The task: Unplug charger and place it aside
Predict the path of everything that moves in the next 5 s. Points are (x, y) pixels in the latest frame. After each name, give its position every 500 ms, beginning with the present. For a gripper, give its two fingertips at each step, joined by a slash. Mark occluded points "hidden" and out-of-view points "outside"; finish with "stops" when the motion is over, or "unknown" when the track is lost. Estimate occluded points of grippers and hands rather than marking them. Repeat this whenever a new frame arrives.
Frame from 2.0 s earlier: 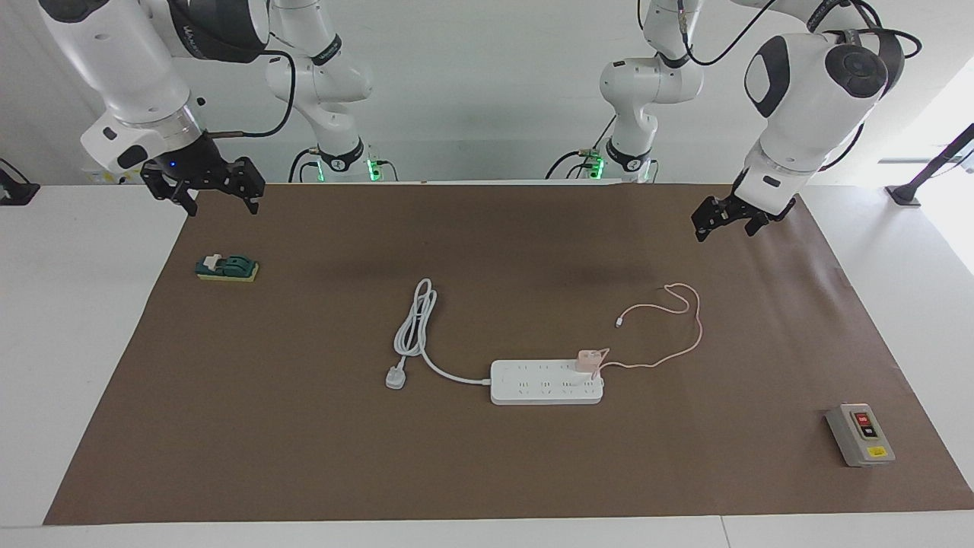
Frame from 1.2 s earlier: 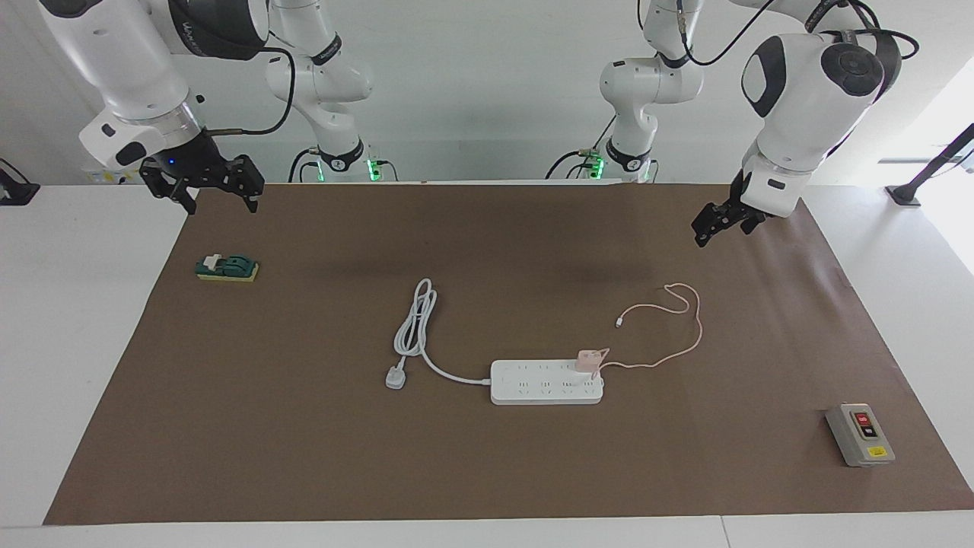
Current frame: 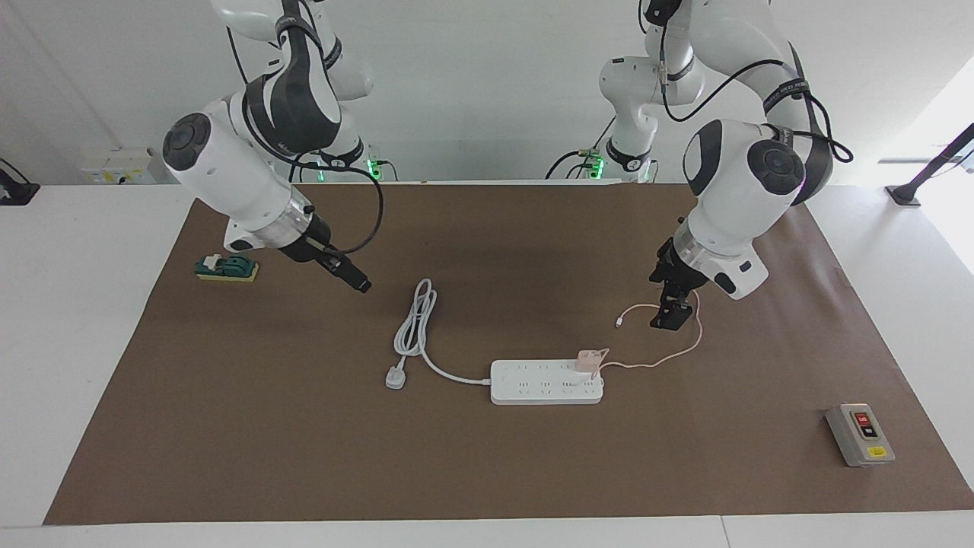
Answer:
robot's left gripper: (660, 316)/(662, 275) (622, 353)/(614, 312) (597, 365)/(588, 325) (597, 366)/(586, 327) (593, 371)/(582, 332) (593, 371)/(582, 332) (593, 372)/(582, 332) (593, 372)/(582, 333) (591, 368)/(587, 353) (591, 368)/(587, 354) (604, 355)/(601, 341)
robot's right gripper: (320, 258)/(352, 277) (422, 283)/(434, 318) (485, 323)/(488, 364) (500, 339)/(504, 382) (506, 352)/(512, 394) (507, 356)/(513, 398) stops

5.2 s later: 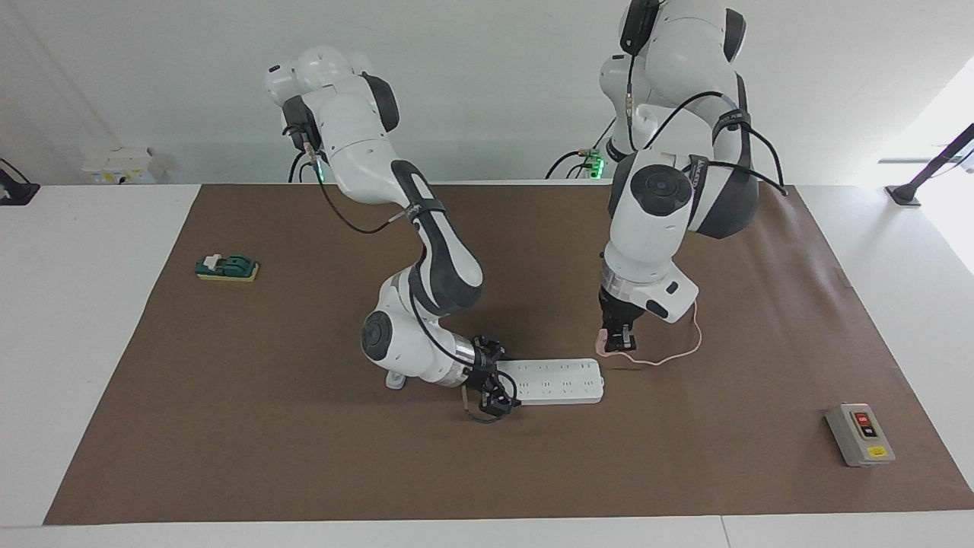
pink charger with cable: (609, 342) (614, 341) (675, 330) (705, 315) (721, 323) (732, 322) stops
robot's left gripper: (617, 348)/(615, 334) (622, 346)/(626, 332) (669, 333)/(680, 324) (700, 310)/(715, 309) (731, 306)/(745, 306) (726, 306)/(763, 305) (719, 308)/(758, 301) (733, 249)/(777, 240) (738, 242)/(782, 230) (738, 234)/(782, 222) (728, 228)/(774, 220)
robot's right gripper: (509, 363)/(516, 402) (512, 361)/(520, 402) (505, 361)/(512, 403) (440, 334)/(450, 378) (345, 302)/(372, 335) (270, 272)/(312, 289) (202, 255)/(258, 255) (167, 197)/(227, 194) (173, 201)/(232, 199) (181, 205)/(239, 202) (185, 201)/(242, 199)

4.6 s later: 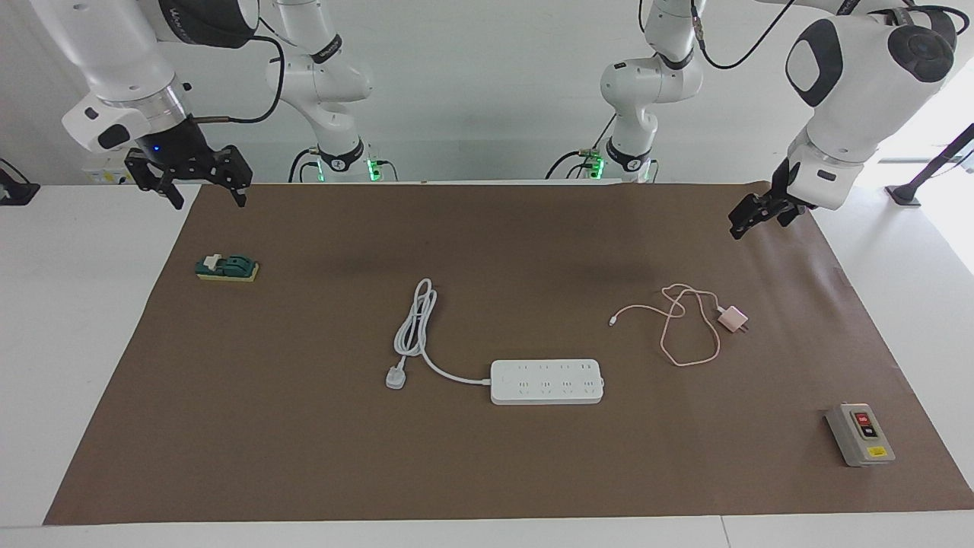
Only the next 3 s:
robot's left gripper: (737, 231)/(780, 219) (726, 228)/(772, 221) (723, 237)/(770, 230) stops

